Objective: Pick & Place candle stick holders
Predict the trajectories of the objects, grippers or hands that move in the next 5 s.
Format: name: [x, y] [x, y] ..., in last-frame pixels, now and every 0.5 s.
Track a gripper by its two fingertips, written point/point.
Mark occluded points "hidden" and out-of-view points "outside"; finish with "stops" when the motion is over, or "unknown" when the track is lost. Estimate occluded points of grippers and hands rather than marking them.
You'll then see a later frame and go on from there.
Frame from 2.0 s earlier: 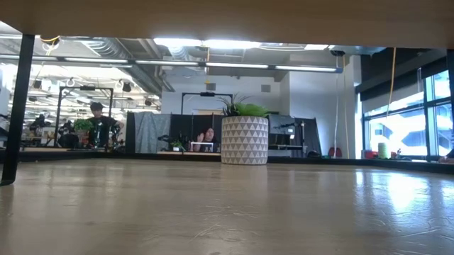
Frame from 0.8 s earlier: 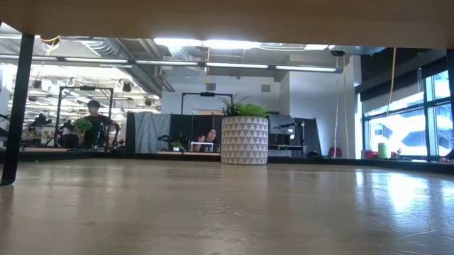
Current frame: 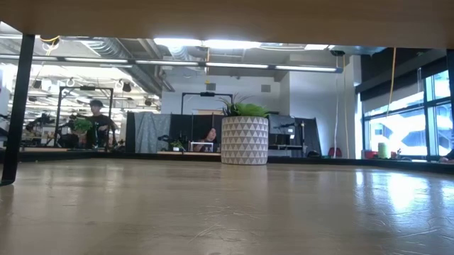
left gripper: outside outside outside outside outside outside outside [156, 40]/[153, 33] [152, 36]/[148, 29] [143, 26]/[139, 20] [129, 21]/[125, 14]
right gripper: outside outside outside outside outside outside [350, 81]/[349, 76] [351, 80]/[350, 76] [350, 89]/[349, 85] [349, 98]/[347, 93] [348, 97]/[347, 92]

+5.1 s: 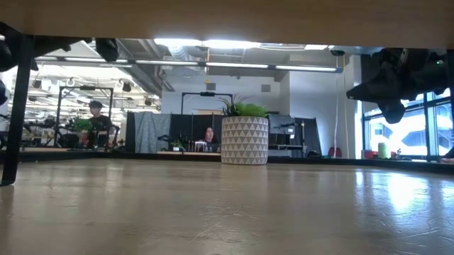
left gripper: [125, 20]/[121, 13] [110, 18]/[105, 11] [101, 17]/[97, 11] [101, 18]/[96, 11] [104, 18]/[99, 12] [107, 18]/[103, 12] [112, 32]/[109, 26] [117, 45]/[115, 40] [121, 54]/[120, 50] [122, 56]/[121, 52] [124, 58]/[122, 54]

